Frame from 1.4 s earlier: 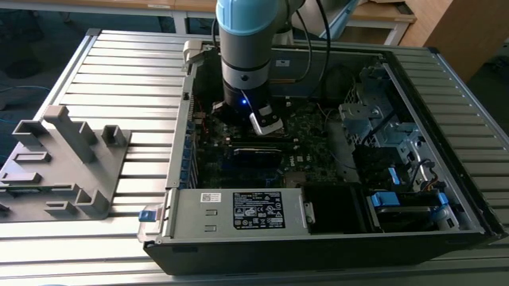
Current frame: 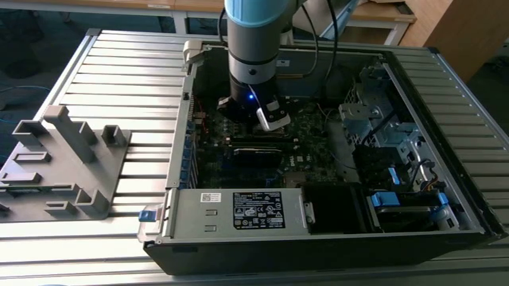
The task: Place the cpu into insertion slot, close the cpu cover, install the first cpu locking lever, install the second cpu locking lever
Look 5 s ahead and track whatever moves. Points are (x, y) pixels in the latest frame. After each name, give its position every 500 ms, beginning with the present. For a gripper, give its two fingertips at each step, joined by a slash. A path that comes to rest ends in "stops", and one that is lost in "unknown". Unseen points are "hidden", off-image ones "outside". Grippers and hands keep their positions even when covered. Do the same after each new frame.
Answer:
gripper: (253, 131)/(252, 131) (257, 131)/(257, 131) (260, 131)/(259, 131) (261, 130)/(261, 130) (264, 130)/(263, 130) (264, 128)/(264, 128) (263, 124)/(263, 124) (265, 122)/(265, 122) stops

